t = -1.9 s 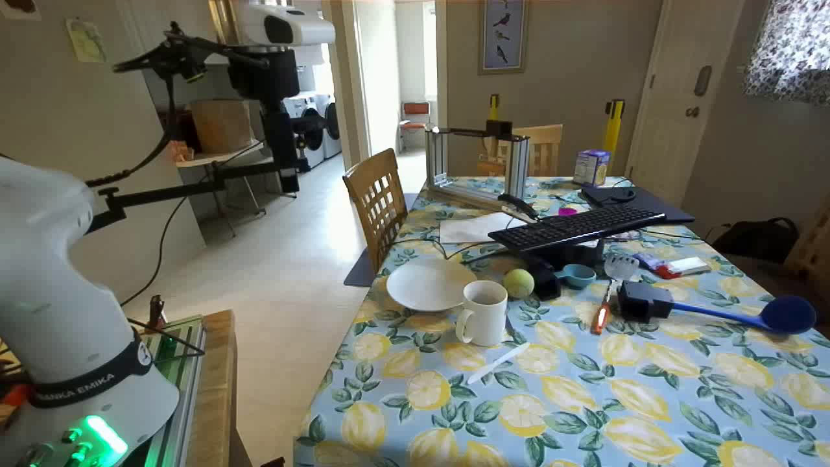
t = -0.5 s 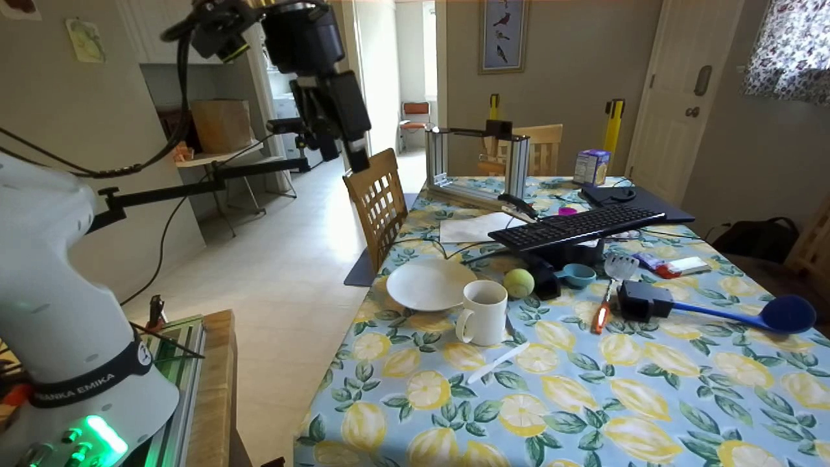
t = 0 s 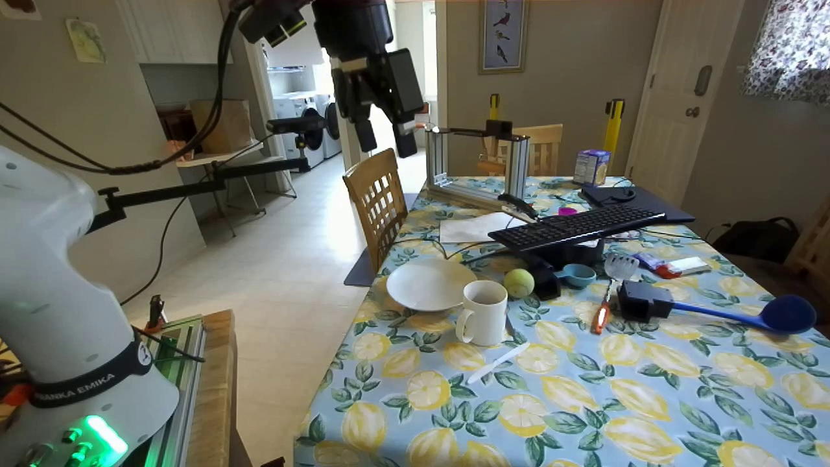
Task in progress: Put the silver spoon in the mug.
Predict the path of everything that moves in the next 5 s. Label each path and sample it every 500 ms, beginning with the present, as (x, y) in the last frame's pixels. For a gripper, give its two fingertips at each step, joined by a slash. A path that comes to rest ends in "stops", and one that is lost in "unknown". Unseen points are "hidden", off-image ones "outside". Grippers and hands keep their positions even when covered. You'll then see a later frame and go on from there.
gripper: (409, 156)/(374, 151) (409, 155)/(374, 151) (421, 152)/(380, 152) (523, 142)/(446, 163) (568, 145)/(498, 167) (554, 155)/(492, 167) (551, 172)/(490, 180) (533, 225)/(484, 222) (523, 260)/(480, 250) (523, 271)/(479, 260) (521, 301)/(482, 285)

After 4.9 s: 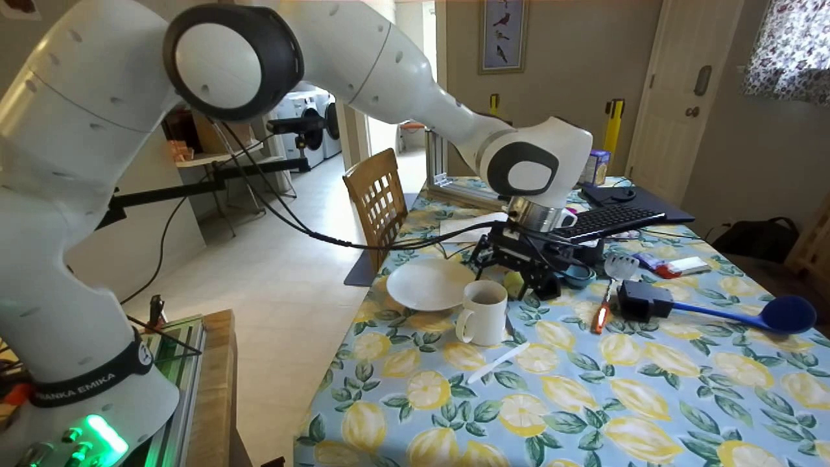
silver spoon: (501, 313) (501, 313) (501, 313) (501, 313) (501, 313) (501, 313) (501, 313) (501, 313) (503, 306) (508, 294) (506, 286)
gripper: (519, 300)/(479, 284) (528, 297)/(490, 280) (512, 308)/(475, 289) (520, 314)/(481, 298) (520, 313)/(481, 298) (521, 315)/(483, 302) (520, 320)/(485, 307) (510, 319)/(495, 313) (508, 310)/(505, 309) (513, 294)/(510, 293) (506, 289)/(503, 288)

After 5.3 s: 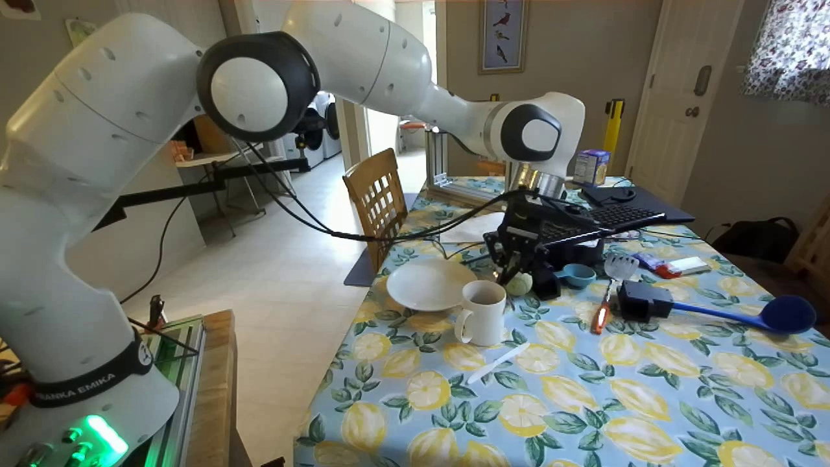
silver spoon: (503, 284) (506, 273) (491, 268) (470, 271) (461, 272) (472, 277) (484, 281) (491, 279) (489, 288) (490, 290) (485, 286)
gripper: (505, 287)/(502, 287) (510, 272)/(506, 272) (496, 265)/(493, 264) (471, 274)/(467, 273) (464, 271)/(460, 270) (466, 282)/(462, 281) (486, 284)/(482, 283) (496, 282)/(492, 281) (494, 292)/(491, 290) stops

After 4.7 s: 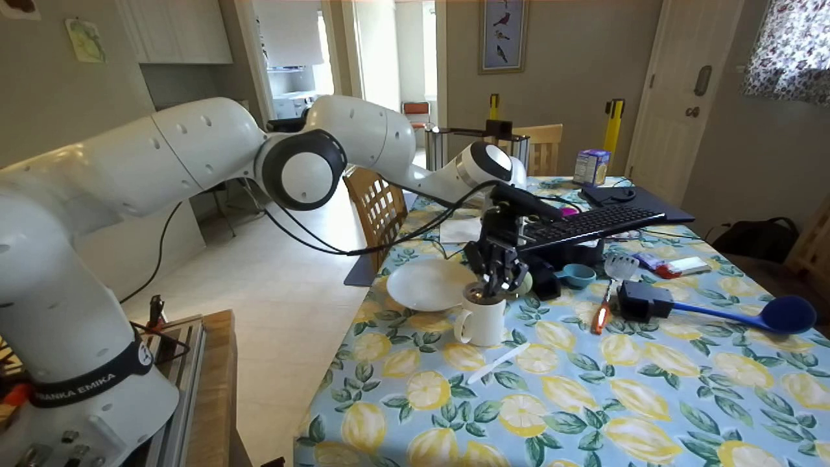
silver spoon: (490, 291) (482, 283) (483, 280) (486, 277) (502, 275) (513, 274) (510, 275) (493, 282) (488, 287) (486, 292) (485, 294)
gripper: (493, 297)/(490, 296) (485, 289)/(481, 287) (478, 274)/(474, 272) (490, 273)/(486, 272) (507, 271)/(503, 270) (520, 272)/(517, 272) (515, 275)/(511, 274) (497, 281)/(493, 280) (492, 291)/(487, 289) (495, 294)/(479, 288) (506, 281)/(480, 273)

